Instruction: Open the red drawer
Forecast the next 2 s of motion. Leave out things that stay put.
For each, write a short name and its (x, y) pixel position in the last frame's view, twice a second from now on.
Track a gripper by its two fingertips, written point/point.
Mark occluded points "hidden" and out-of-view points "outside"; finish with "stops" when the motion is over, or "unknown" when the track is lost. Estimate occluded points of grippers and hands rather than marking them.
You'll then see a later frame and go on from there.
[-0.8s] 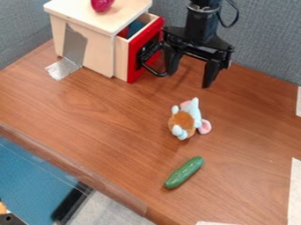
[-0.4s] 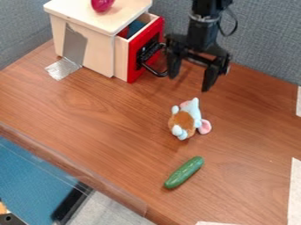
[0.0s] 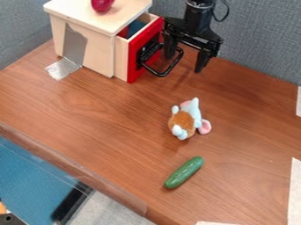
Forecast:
wooden drawer with red front and black handle: (125, 41) (125, 41) (130, 43) (145, 49) (158, 55)
black robot gripper: (168, 58)/(197, 72) (168, 64)/(189, 75) (173, 71)/(186, 77) (190, 79)/(196, 81) (204, 85)/(210, 88)

